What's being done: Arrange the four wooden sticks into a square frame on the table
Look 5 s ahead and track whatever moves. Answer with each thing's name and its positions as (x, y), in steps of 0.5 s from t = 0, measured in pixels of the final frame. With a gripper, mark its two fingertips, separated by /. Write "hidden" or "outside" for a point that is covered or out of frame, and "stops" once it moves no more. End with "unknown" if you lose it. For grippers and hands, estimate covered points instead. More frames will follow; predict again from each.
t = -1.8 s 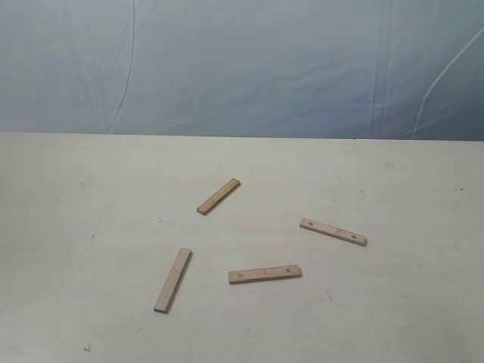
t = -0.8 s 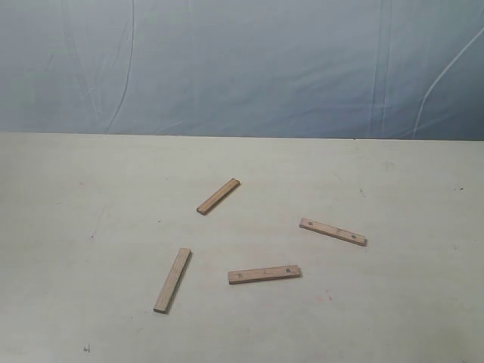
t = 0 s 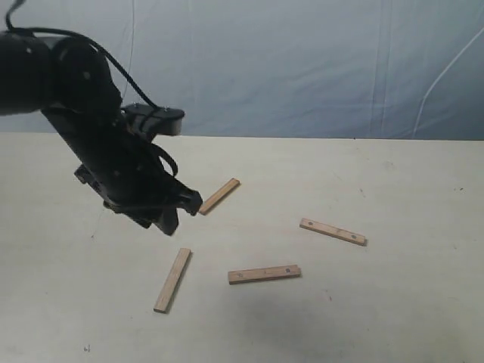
plain pale wooden stick: (173, 280) (173, 280) (175, 279) (210, 260) (240, 253) (233, 257) (186, 267) (179, 275) stops
wooden stick with two dots: (265, 274) (265, 274) (265, 274) (265, 274) (265, 274) (256, 275) (205, 292) (200, 299) stops
left gripper: (145, 227)/(170, 234) (150, 268)/(187, 275) (169, 277)/(185, 281) (203, 256)/(219, 257) (231, 247)/(248, 245) (225, 253)/(241, 253) (178, 264)/(194, 265) (169, 272)/(189, 273) (141, 219)/(150, 221) outside outside

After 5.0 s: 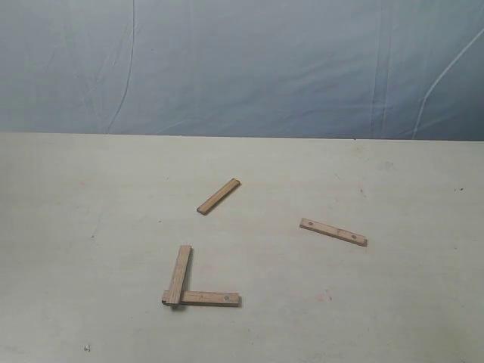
plain tan wooden stick: (219, 196) (219, 196) (219, 196) (219, 196) (219, 196) (219, 196) (219, 196) (219, 196) (221, 195) (230, 194) (249, 197)
right gripper: outside outside outside outside outside (236, 172)/(268, 176) (209, 185)/(240, 193) (205, 193)/(229, 199) (212, 196)/(225, 200) (222, 199)/(237, 199) (243, 206)/(259, 203)

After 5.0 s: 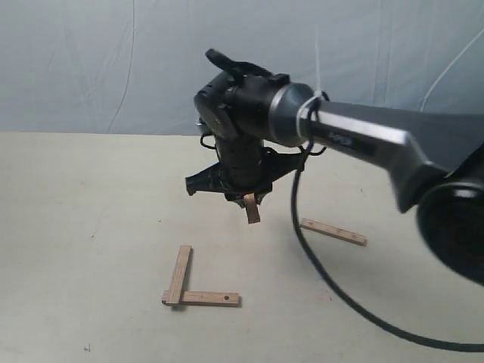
plain pale wooden stick: (179, 275) (179, 274) (198, 259) (279, 221) (309, 230) (291, 237) (249, 230) (229, 234) (223, 244) stops
wooden stick with two dots: (200, 299) (200, 297) (220, 282) (300, 247) (327, 259) (309, 263) (271, 252) (252, 255) (245, 265) stops
plain tan wooden stick: (249, 197) (237, 240) (248, 262) (330, 232) (358, 248) (338, 248) (296, 234) (275, 235) (269, 246) stops
wooden stick with two dots: (334, 231) (334, 231) (334, 231) (334, 231) (334, 231) (316, 228) (274, 218) (253, 220) (248, 229) stops
right gripper: (243, 206)/(259, 203) (230, 247)/(246, 246) (240, 267)/(257, 268) (321, 234)/(338, 238) (349, 249)/(365, 255) (330, 252)/(346, 256) (288, 238)/(304, 239) (265, 240)/(284, 241) (269, 241)/(287, 242) (384, 246)/(392, 247) outside

